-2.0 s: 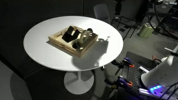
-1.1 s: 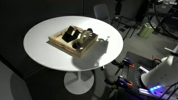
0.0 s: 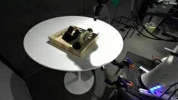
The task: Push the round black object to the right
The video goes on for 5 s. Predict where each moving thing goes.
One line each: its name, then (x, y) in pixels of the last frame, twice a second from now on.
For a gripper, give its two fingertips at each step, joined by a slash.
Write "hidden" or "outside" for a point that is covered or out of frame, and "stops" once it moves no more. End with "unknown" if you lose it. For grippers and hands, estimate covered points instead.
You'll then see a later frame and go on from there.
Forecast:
gripper: (98, 16)/(95, 21) (98, 19)/(94, 23) (100, 21)/(96, 25) (100, 24)/(96, 27) (97, 27)/(95, 29) (93, 29)/(93, 29) (91, 30)/(91, 30) (88, 30)/(88, 30) (88, 31)/(88, 31) (89, 32)/(89, 32) (90, 30)/(90, 30)

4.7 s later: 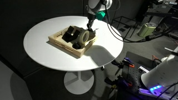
round black object: (90, 30) (91, 30) (92, 29) (92, 28) (93, 27) stops
gripper: (89, 31)/(89, 31) (91, 30)/(91, 30) (92, 30)/(92, 30) (93, 29)/(93, 30) (94, 28)/(94, 28) (93, 27)/(93, 27) (94, 25)/(94, 25) (94, 24)/(92, 25) (94, 21)/(90, 24) (100, 17)/(95, 21) (103, 17)/(99, 19)

